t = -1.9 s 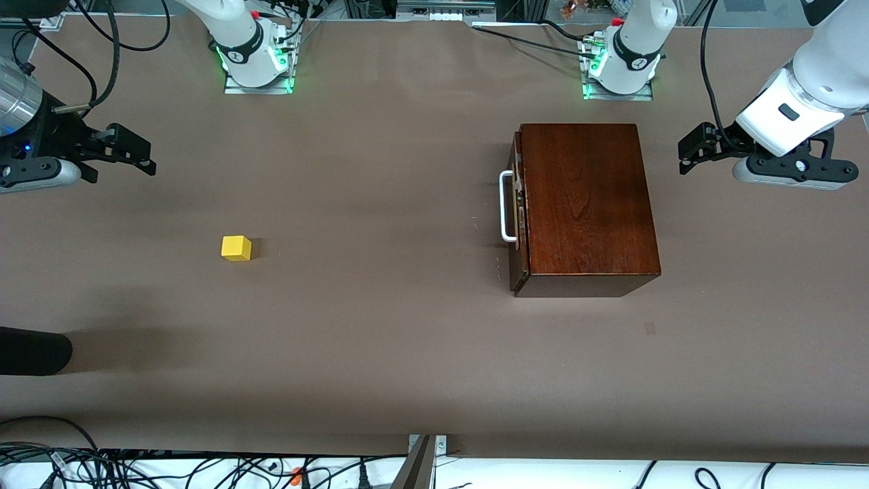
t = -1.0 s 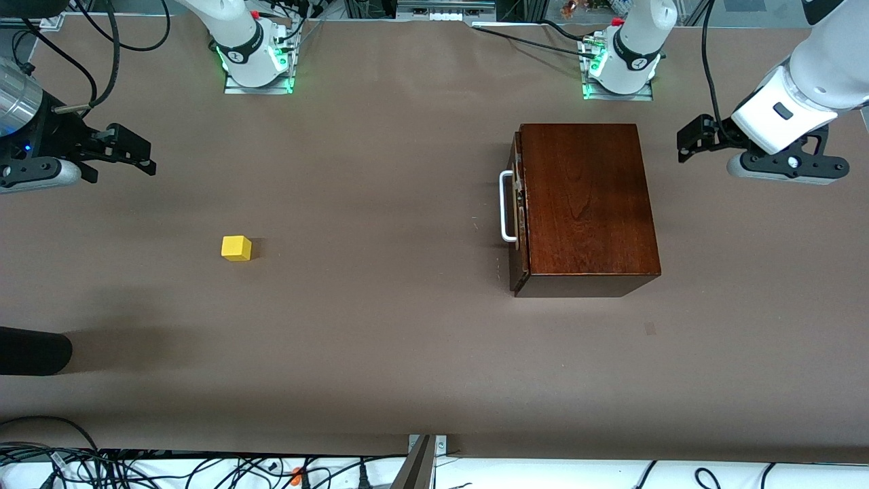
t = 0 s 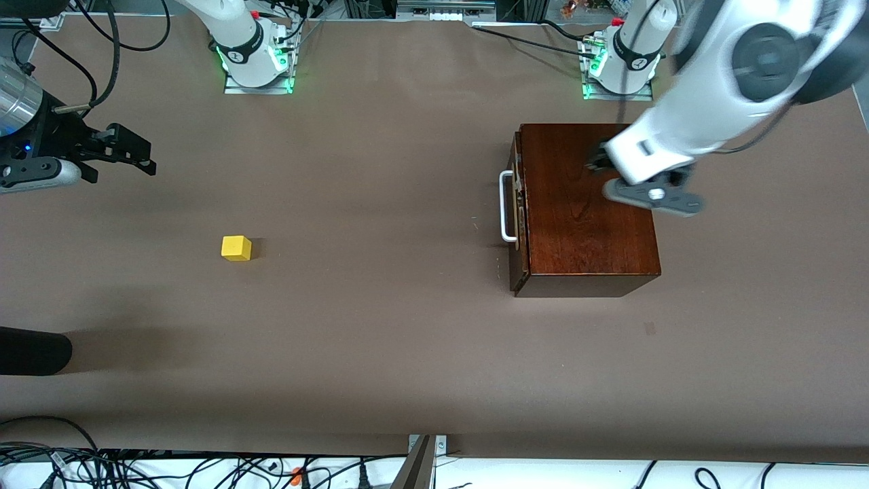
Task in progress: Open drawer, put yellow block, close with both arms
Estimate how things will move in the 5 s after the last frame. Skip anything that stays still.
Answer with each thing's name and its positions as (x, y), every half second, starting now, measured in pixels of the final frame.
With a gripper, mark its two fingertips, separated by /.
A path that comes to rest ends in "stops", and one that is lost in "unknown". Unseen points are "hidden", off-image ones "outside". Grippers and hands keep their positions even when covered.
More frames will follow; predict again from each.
wooden drawer with white handle: (573, 209) (573, 209) (573, 209) (573, 209) (573, 209) (572, 209) (560, 209) (550, 209) (541, 209) stops
robot's left gripper: (596, 170)/(645, 182) (495, 183)/(539, 190) (465, 178)/(505, 181) (474, 187)/(511, 190) (473, 193)/(509, 194) (471, 196)/(506, 197) (460, 196)/(495, 198) (445, 196)/(480, 197) (437, 195)/(473, 196) stops

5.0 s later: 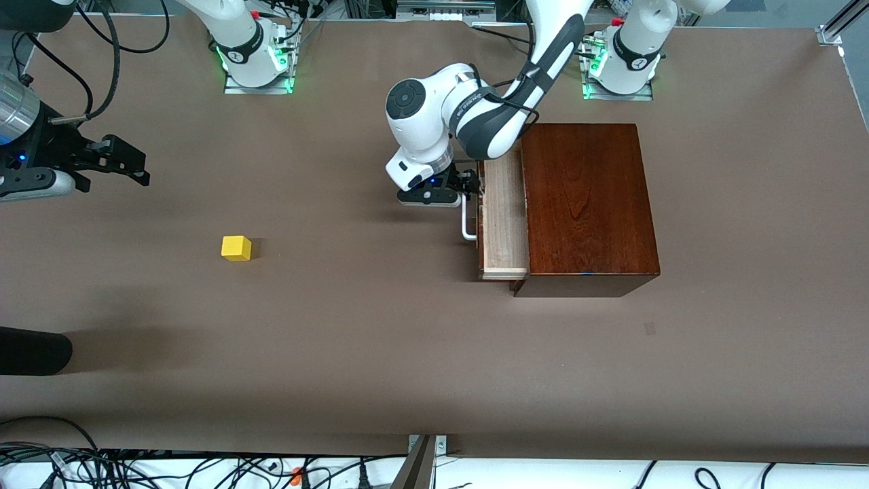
yellow block: (236, 249) (236, 249) (236, 249) (236, 249) (236, 249) (236, 249) (236, 249) (236, 249) (237, 249) (259, 243) (353, 228)
robot's left gripper: (430, 194)/(466, 196) (420, 183)/(456, 185) (415, 179)/(451, 182) (457, 160)/(504, 161) (585, 179)/(641, 183) (659, 197)/(713, 201) (687, 183)/(739, 183) (691, 179)/(746, 183) stops
robot's right gripper: (92, 187)/(146, 182) (85, 192)/(142, 187) (101, 204)/(155, 200) (128, 218)/(178, 214) (179, 243)/(222, 237) (204, 249)/(243, 245) (214, 245)/(250, 241) (222, 247)/(250, 245) (226, 248)/(246, 246) (246, 245)/(268, 238) (335, 231)/(354, 215)

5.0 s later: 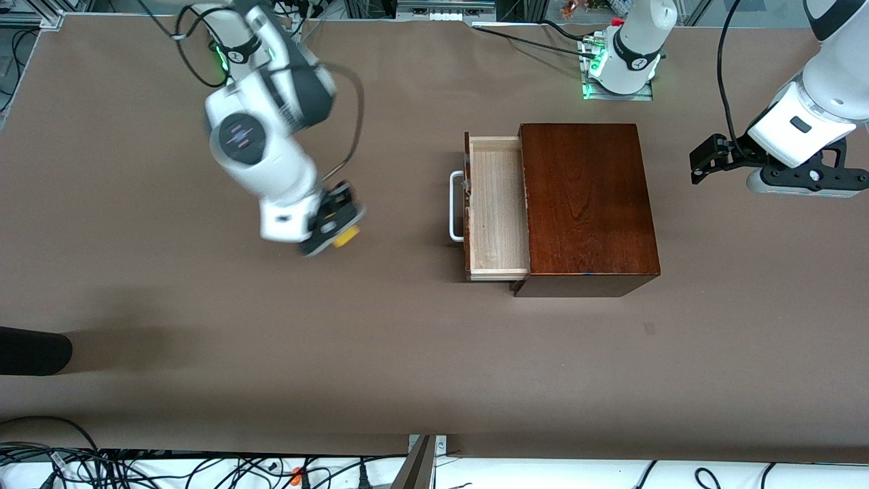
yellow block: (344, 232) (441, 185) (491, 162) (493, 175) (488, 189) (485, 194) stops
robot's left gripper: (695, 179)/(751, 183) (695, 178)/(751, 182) (695, 178)/(751, 182) (695, 178)/(751, 182) (695, 178)/(751, 182) (692, 177)/(748, 181) (691, 175)/(747, 179) (690, 173)/(746, 177) (680, 167)/(733, 173) (590, 136)/(636, 153) (478, 135)/(513, 165)
robot's right gripper: (322, 235)/(342, 220) (430, 192)/(443, 172) (491, 164)/(501, 144) (483, 188)/(490, 170) (484, 197)/(488, 179) (482, 202)/(484, 184) (482, 205)/(483, 187) (475, 211)/(478, 182) (442, 202)/(455, 168) (284, 254)/(325, 218) (180, 238)/(233, 206)

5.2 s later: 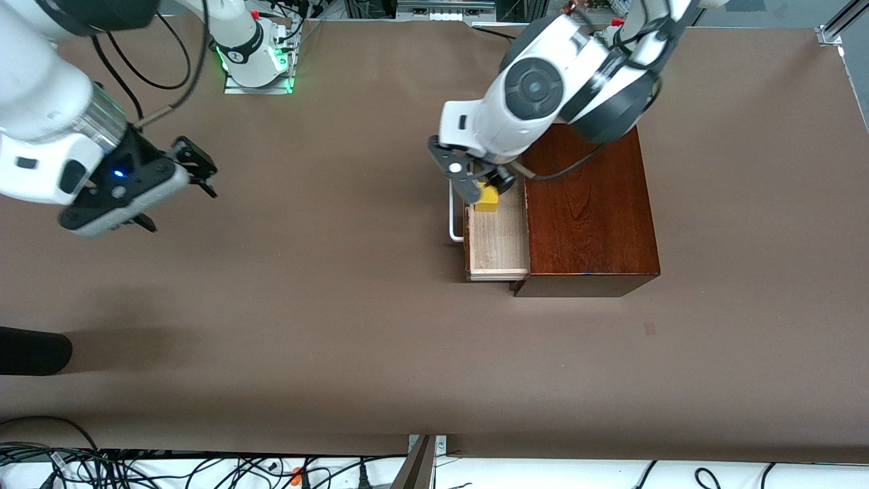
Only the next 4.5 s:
yellow block: (486, 197) (486, 197) (486, 197) (500, 197) (527, 197) hidden hidden hidden hidden hidden
wooden drawer with white handle: (523, 209) (523, 209) (523, 209) (537, 209) (566, 209) (577, 209) stops
robot's left gripper: (459, 148)/(484, 184) (429, 175)/(429, 214) (442, 183)/(437, 218) (457, 185)/(452, 220) (489, 195)/(487, 232) (500, 198)/(500, 236) (497, 156)/(513, 197) (579, 147)/(620, 179) (688, 160)/(747, 171) (699, 176)/(754, 174)
robot's right gripper: (156, 226)/(211, 195) (142, 210)/(195, 191) (139, 201)/(191, 193) (123, 202)/(176, 196) (111, 202)/(165, 197) (101, 199)/(156, 194) (102, 196)/(157, 191) (107, 190)/(161, 185) stops

